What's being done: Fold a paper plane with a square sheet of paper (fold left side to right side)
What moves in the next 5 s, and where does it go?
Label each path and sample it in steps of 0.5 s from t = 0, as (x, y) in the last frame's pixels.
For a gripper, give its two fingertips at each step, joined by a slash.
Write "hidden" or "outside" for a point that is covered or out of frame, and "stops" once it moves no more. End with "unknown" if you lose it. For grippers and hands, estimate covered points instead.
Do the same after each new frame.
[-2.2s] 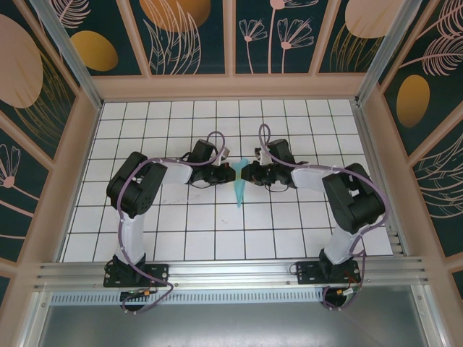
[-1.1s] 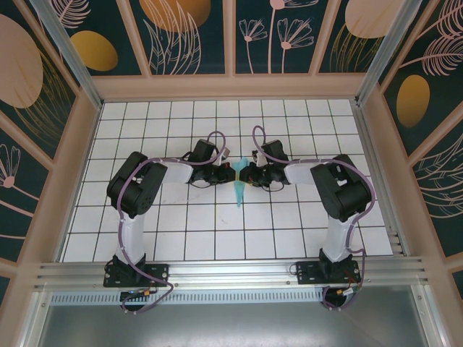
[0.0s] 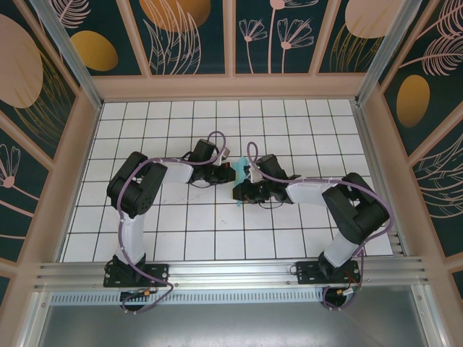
robot's right gripper: (232, 196)/(235, 197) (231, 198)/(235, 199) (230, 198)/(234, 199) (230, 199)/(233, 200) (230, 200)/(233, 201) (229, 201)/(233, 202) (227, 211)/(231, 211) (239, 181)/(243, 183) (238, 170)/(241, 172) stops

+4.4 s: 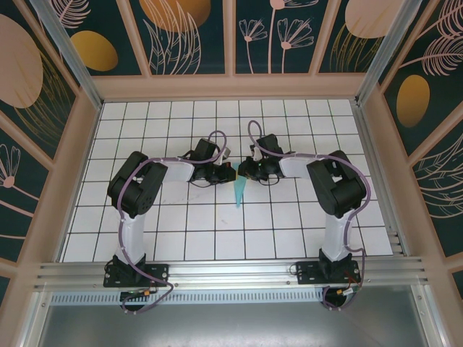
robot's left gripper: (235, 178)/(236, 178) (235, 178)/(235, 178) (226, 175)/(229, 174) (234, 180)/(237, 180) (239, 193)/(242, 193) (239, 196)/(241, 196) stops
robot's right gripper: (239, 173)/(243, 174) (239, 172)/(243, 174) (238, 173)/(242, 174) (238, 173)/(241, 174) (238, 173)/(241, 174) (238, 173)/(241, 174) (239, 169)/(243, 170) (246, 152)/(250, 153) (253, 162)/(254, 162) (241, 182)/(241, 182) (239, 183)/(239, 183)

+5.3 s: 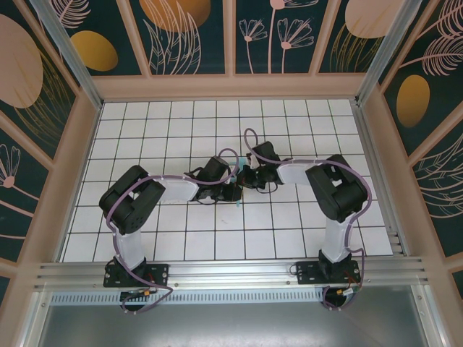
teal paper plane: (239, 176) (239, 176) (238, 176) (238, 176) (238, 175) (238, 173) (238, 170) (238, 167) (236, 167) (243, 176) (247, 182)
robot's left gripper: (239, 196)/(240, 196) (239, 195)/(241, 196) (239, 195)/(241, 195) (240, 195)/(242, 195) (239, 206)/(241, 206) (238, 215)/(240, 215) (221, 180)/(232, 183) (187, 169)/(208, 168) (182, 169)/(205, 167) stops
robot's right gripper: (238, 182)/(238, 182) (239, 177)/(239, 178) (242, 162)/(242, 162) (242, 160)/(242, 161) (241, 160)/(242, 160) (243, 154)/(245, 155) (249, 135)/(262, 137) (235, 164)/(249, 165) (244, 170)/(245, 170) (249, 184)/(251, 185) (245, 176)/(256, 176)

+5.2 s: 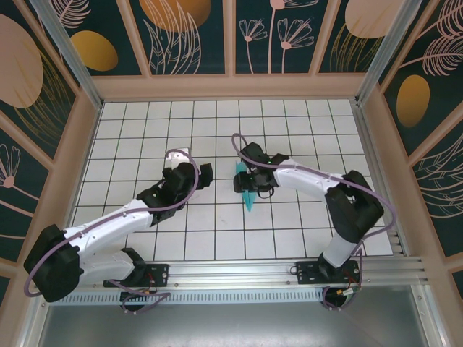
teal paper plane: (247, 182) (246, 183) (246, 183) (246, 183) (245, 183) (245, 183) (245, 183) (244, 183) (244, 183) (242, 178) (235, 157)
robot's right gripper: (239, 187)/(254, 186) (242, 191)/(253, 189) (242, 191)/(253, 190) (241, 191)/(251, 190) (241, 191)/(251, 190) (243, 193)/(250, 191) (245, 192)/(249, 191) (247, 193)/(252, 192) (245, 194)/(253, 193) (245, 194)/(249, 193) (238, 164)/(238, 164)

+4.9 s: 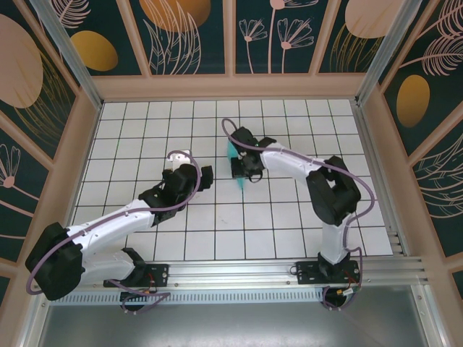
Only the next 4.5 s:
teal paper plane: (236, 160) (231, 142) (231, 145) stops
robot's left gripper: (179, 169)/(205, 168) (177, 167)/(204, 166) (177, 168)/(204, 167) (177, 168)/(204, 167) (151, 156)/(176, 148) (127, 160)/(154, 149) (112, 171)/(137, 160) (119, 163)/(145, 157) stops
robot's right gripper: (240, 173)/(241, 173) (234, 152)/(235, 152) (233, 156)/(235, 156) (230, 154)/(239, 153) (253, 136)/(273, 136) (312, 157)/(339, 164) (320, 163)/(344, 170) (313, 158)/(336, 162) stops

